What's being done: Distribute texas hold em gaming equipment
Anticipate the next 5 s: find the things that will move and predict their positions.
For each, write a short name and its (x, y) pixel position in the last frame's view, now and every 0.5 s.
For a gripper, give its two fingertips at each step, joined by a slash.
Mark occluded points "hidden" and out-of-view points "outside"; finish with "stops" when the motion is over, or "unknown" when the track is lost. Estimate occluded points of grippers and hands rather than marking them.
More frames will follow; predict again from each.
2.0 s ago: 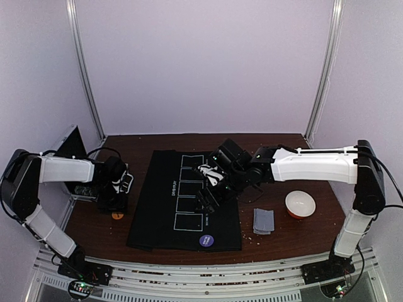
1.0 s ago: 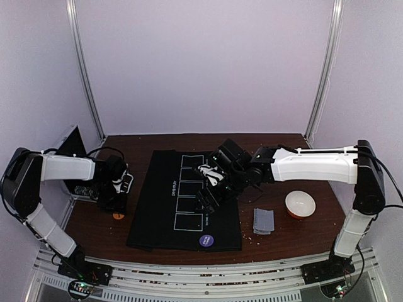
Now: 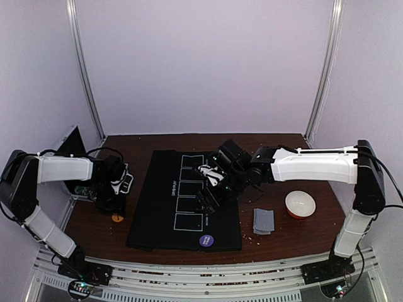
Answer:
orange big blind button: (117, 216) (117, 217) (117, 226) (118, 245) hidden hidden (134, 257) (134, 257) (134, 257) (138, 259) (145, 261)
left gripper: (115, 215)/(118, 217) (115, 216)/(119, 218) (116, 226)/(119, 228) (116, 244)/(120, 246) (123, 260)/(127, 262) (124, 257)/(129, 259) (120, 248)/(124, 250) (121, 253)/(126, 254) (127, 255)/(132, 257) (132, 261)/(137, 261) (138, 265)/(142, 266)
right gripper: (196, 208)/(208, 213) (192, 212)/(204, 217) (185, 218)/(198, 224) (183, 222)/(195, 229) (181, 225)/(194, 231) (176, 229)/(189, 236) (169, 235)/(182, 242) (154, 255)/(168, 260) (144, 257)/(156, 263) stops

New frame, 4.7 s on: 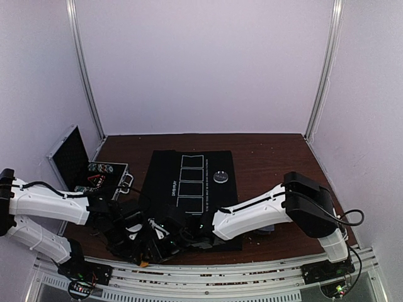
orange big blind button: (143, 260) (147, 262) (146, 260) (146, 260) (148, 262) (151, 266) (152, 267) (152, 267) (154, 262) (166, 222) (155, 199)
left gripper: (136, 264)/(140, 264) (140, 267)/(144, 267) (137, 261)/(141, 262) (137, 259)/(141, 260) (141, 264)/(145, 264) (143, 269)/(148, 269) (145, 272)/(149, 272) (145, 274)/(150, 274) (136, 264)/(143, 264) (128, 219)/(138, 217) (127, 204)/(136, 203)
right gripper: (145, 258)/(156, 264) (147, 260)/(157, 266) (150, 256)/(160, 262) (151, 256)/(160, 262) (152, 260)/(158, 267) (154, 263)/(156, 271) (154, 264)/(155, 271) (152, 264)/(153, 270) (154, 260)/(156, 264) (166, 221)/(168, 224) (155, 197)/(157, 200)

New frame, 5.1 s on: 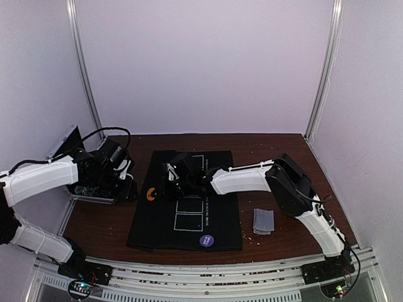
left gripper: (127, 202)/(136, 201) (127, 201)/(135, 199) (127, 200)/(135, 199) (122, 191)/(131, 190) (108, 176)/(118, 174) (103, 172)/(115, 171) (99, 166)/(113, 165) (98, 163)/(114, 163) (97, 167)/(114, 167) (97, 168)/(114, 168) (101, 167)/(116, 167)
right gripper: (152, 193)/(154, 196) (153, 194)/(155, 197) (154, 194)/(157, 197) (162, 182)/(169, 188) (198, 181)/(206, 186) (224, 180)/(232, 185) (238, 180)/(246, 184) (236, 180)/(244, 184) (235, 181)/(242, 185) (233, 182)/(240, 187) (232, 183)/(239, 187)

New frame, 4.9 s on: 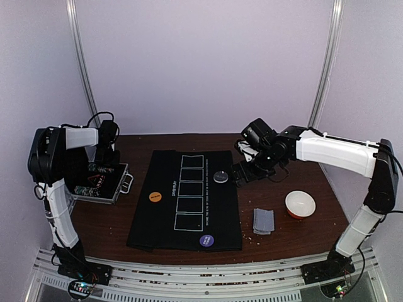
multicolored poker chip stack: (108, 169) (108, 169) (108, 169) (108, 169) hidden hidden (170, 171) hidden hidden hidden hidden
left gripper: (101, 167)/(117, 167) (100, 168)/(116, 168) (102, 170)/(115, 170) (103, 172)/(114, 172) (108, 156)/(117, 155) (137, 153)/(142, 149) (172, 173)/(173, 167) (173, 176)/(174, 170) (174, 178)/(174, 172) (174, 185)/(175, 179) (173, 214)/(174, 208)
right gripper: (232, 182)/(239, 187) (231, 183)/(238, 187) (230, 183)/(237, 188) (230, 184)/(237, 188) (229, 176)/(237, 180) (210, 173)/(219, 178) (173, 186)/(184, 192) (172, 181)/(184, 187) (172, 181)/(184, 187) (173, 187)/(185, 193) (173, 215)/(186, 222)

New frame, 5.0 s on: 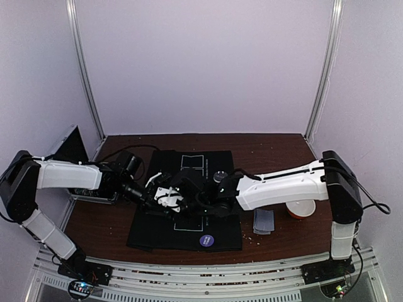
left gripper: (173, 218)/(174, 212) (175, 234)/(177, 229) (178, 241)/(180, 236) (180, 242)/(182, 237) (181, 243)/(183, 238) (181, 241)/(183, 236) (180, 240)/(182, 235) (177, 238)/(180, 232) (174, 237)/(177, 230) (169, 234)/(174, 226) (164, 229)/(169, 221)
right gripper: (173, 219)/(186, 226) (175, 239)/(189, 246) (178, 245)/(191, 253) (181, 247)/(194, 254) (182, 247)/(197, 254) (183, 246)/(198, 253) (183, 245)/(197, 252) (185, 244)/(199, 252) (186, 243)/(202, 252) stops

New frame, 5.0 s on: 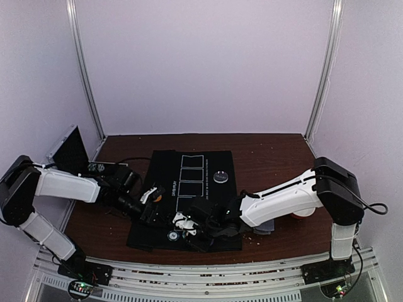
left gripper: (163, 228)/(168, 220) (154, 220)/(160, 213) (154, 220)/(159, 212) (153, 219)/(159, 212) (153, 219)/(158, 211) (148, 212)/(154, 205) (115, 193)/(125, 187) (94, 179)/(106, 175) (94, 177)/(106, 174) (93, 175)/(106, 173) (93, 173)/(106, 173)
right gripper: (187, 242)/(203, 252) (185, 243)/(199, 252) (184, 243)/(198, 252) (182, 244)/(196, 253) (178, 245)/(193, 254) (168, 239)/(186, 250) (181, 223)/(196, 231) (190, 213)/(204, 220) (190, 215)/(204, 221) (191, 216)/(205, 223) (191, 217)/(206, 225)

